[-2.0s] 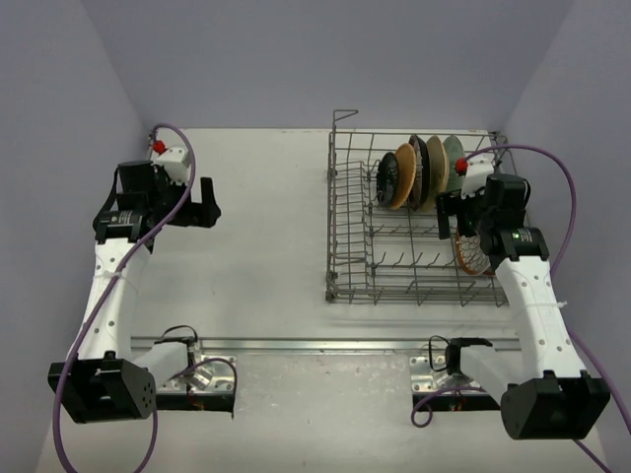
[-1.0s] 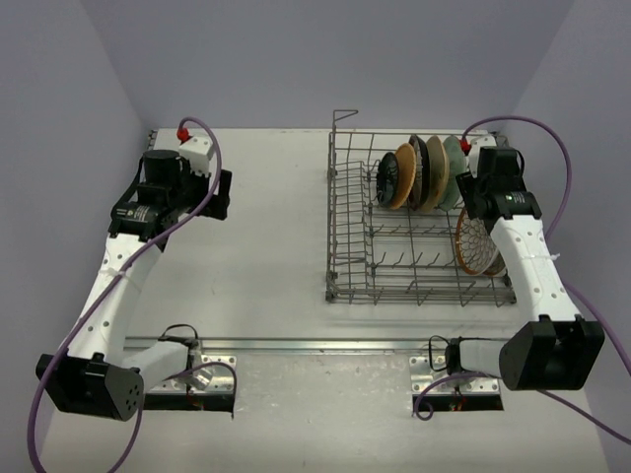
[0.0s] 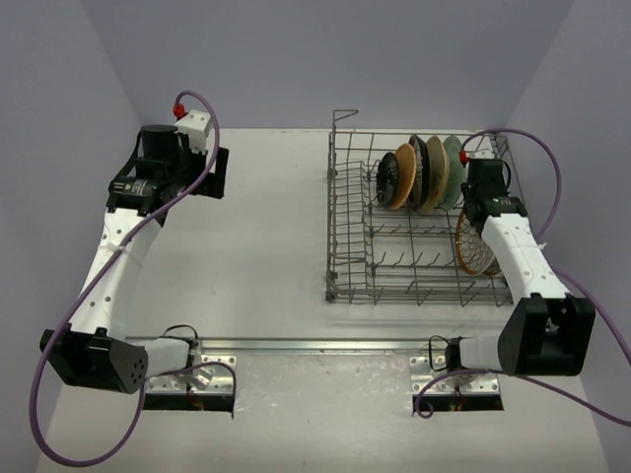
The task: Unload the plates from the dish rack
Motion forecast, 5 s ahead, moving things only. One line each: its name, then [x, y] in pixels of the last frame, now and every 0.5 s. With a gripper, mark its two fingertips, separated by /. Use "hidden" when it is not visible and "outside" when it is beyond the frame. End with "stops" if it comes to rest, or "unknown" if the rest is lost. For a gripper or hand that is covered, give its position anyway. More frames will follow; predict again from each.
petal-patterned plate with orange rim: [476, 239] [476, 239] [482, 236] [479, 199] [425, 180] [370, 219] [337, 237] [317, 235] [302, 237] [275, 214] [237, 209]
robot's left gripper: [187, 169]/[224, 181] [186, 170]/[224, 182] [186, 169]/[224, 179] [180, 171]/[220, 174] [213, 163]/[247, 176] [265, 181]/[284, 197] [283, 193]/[298, 211] [292, 216]/[301, 228] [289, 225]/[290, 226] [256, 208]/[256, 208] [210, 206]/[211, 205]
robot's right gripper: [485, 217]/[500, 214] [493, 213]/[495, 213] [497, 210]/[499, 209] [504, 172]/[506, 171] [464, 151]/[466, 151] [389, 196]/[390, 196] [354, 209]/[355, 209] [329, 208]/[330, 207] [324, 210]/[328, 206] [329, 197]/[351, 183] [388, 186]/[420, 173]

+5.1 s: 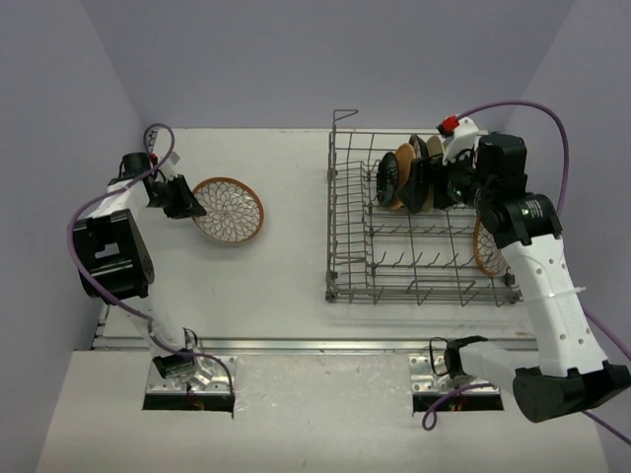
petal-patterned plate with orange rim: [497, 236] [497, 236] [497, 236] [497, 236] [497, 236] [497, 235] [502, 229] [515, 160] [436, 169] [363, 181] [326, 203]
robot's left gripper: [206, 212]/[207, 212] [202, 207]/[207, 205] [179, 206]/[194, 201] [156, 139]/[194, 143] [165, 150]/[201, 154] [166, 150]/[203, 153] [166, 151]/[204, 153] [176, 152]/[213, 155] [229, 149]/[250, 162] [269, 142]/[283, 160] [294, 167]/[306, 181]
robot's right gripper: [398, 193]/[431, 182] [420, 195]/[455, 189] [444, 192]/[482, 186] [489, 196]/[527, 193] [493, 217]/[519, 216] [511, 217]/[515, 216] [517, 215]/[521, 214] [549, 144]/[552, 144] [463, 155]/[465, 154] [385, 161]/[387, 161] [341, 182]/[343, 181]

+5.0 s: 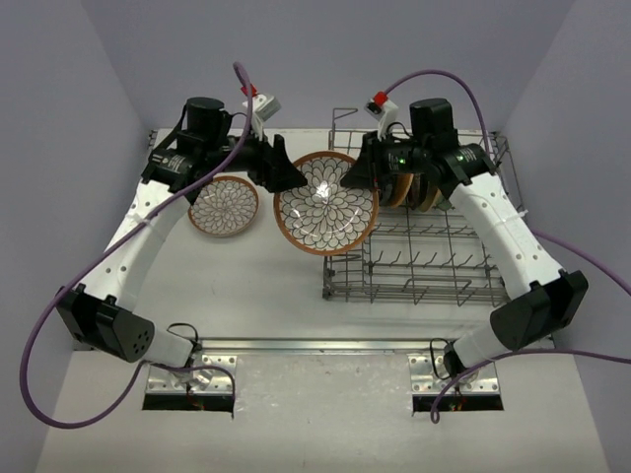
petal-patterned plate with orange rim: [326, 203] [315, 201] [256, 170] [210, 174] [214, 192] [219, 202] stops
robot's left gripper: [293, 166]/[306, 180] [303, 185]/[303, 185] [239, 167]/[239, 167] [186, 174]/[186, 174] [191, 192]/[192, 192] [190, 203]/[201, 198] [177, 194]/[206, 191] [163, 159]/[198, 160] [173, 167]/[207, 170] stops
robot's right gripper: [344, 180]/[345, 180] [336, 181]/[338, 180] [340, 166]/[365, 154] [408, 157]/[442, 152] [412, 166]/[446, 161] [411, 167]/[445, 162] [425, 167]/[460, 165] [456, 168]/[470, 168] [455, 168]/[467, 167] [456, 172]/[465, 172] [461, 173]/[464, 173]

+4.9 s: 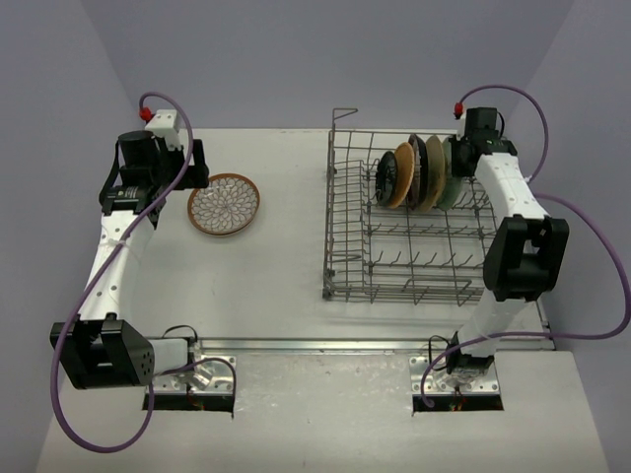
green plate with flower: [451, 172] [454, 171] [463, 108] [418, 114] [339, 172] [315, 185] [292, 188] [246, 185] [211, 185] [215, 193] [213, 200]
robot's left gripper: [173, 167]/[208, 171] [174, 165]/[211, 168] [160, 150]/[200, 153] [209, 136]/[238, 150] [254, 157]/[267, 172] [277, 177]/[286, 189] [279, 196]/[279, 196] [205, 162]/[206, 161] [202, 191]/[203, 190] [209, 198]/[211, 195] [198, 205]/[209, 196]
robot's right gripper: [460, 173]/[463, 172] [464, 167]/[468, 166] [496, 96]/[500, 95] [438, 109]/[442, 108] [356, 170]/[357, 170] [329, 182]/[330, 181] [314, 189]/[318, 186] [356, 153]/[373, 151] [374, 158]/[395, 149] [374, 165]/[394, 157] [372, 168]/[392, 160]

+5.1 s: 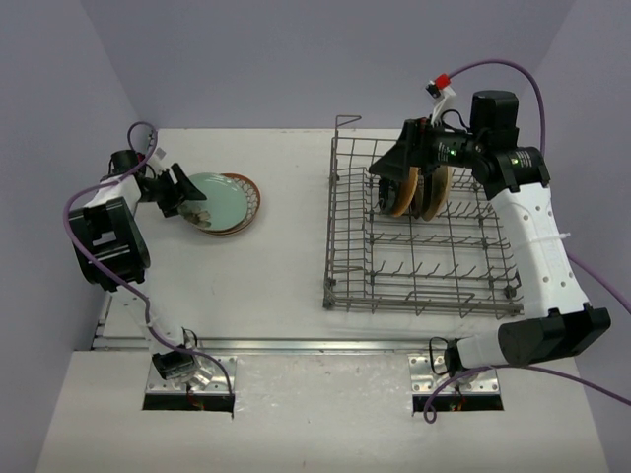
robot's left gripper: [194, 207]/[206, 199] [174, 202]/[195, 196] [195, 199]/[216, 195] [186, 185]/[193, 184] [167, 190]/[171, 190] [179, 201]/[187, 201] [170, 188]/[170, 188] [174, 206]/[180, 206] [174, 207]/[188, 207] [164, 178]/[181, 178] [199, 152]/[219, 157]
robot's right gripper: [371, 168]/[391, 161] [372, 169]/[391, 161] [372, 171]/[392, 162] [372, 171]/[393, 163] [373, 171]/[393, 163] [373, 171]/[393, 163] [373, 172]/[394, 164] [373, 174]/[394, 165] [373, 174]/[395, 166] [401, 164]/[429, 160] [440, 163]/[463, 163]

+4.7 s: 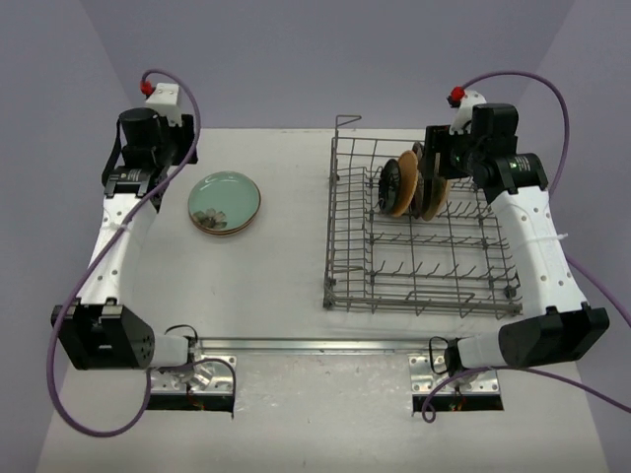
beige plate with bird: [436, 181] [436, 181] [436, 181] [437, 180] [444, 180] [450, 174] [444, 149] [425, 124] [400, 138] [374, 167] [338, 181]
robot's left gripper: [173, 141]/[192, 144] [198, 155]/[218, 160] [197, 156]/[218, 162] [196, 156]/[218, 162] [187, 153]/[225, 163] [186, 151]/[224, 161] [182, 152]/[221, 160] [186, 144]/[225, 151] [213, 138]/[248, 148] [253, 155]/[275, 169] [276, 171]/[289, 183]
robot's right gripper: [421, 165]/[448, 163] [441, 164]/[463, 164] [442, 174]/[457, 176] [439, 184]/[446, 185] [446, 181]/[454, 182] [453, 183]/[461, 184] [436, 136]/[445, 134] [439, 114]/[447, 112] [428, 95]/[428, 95] [401, 139]/[401, 139] [367, 147]/[367, 147]

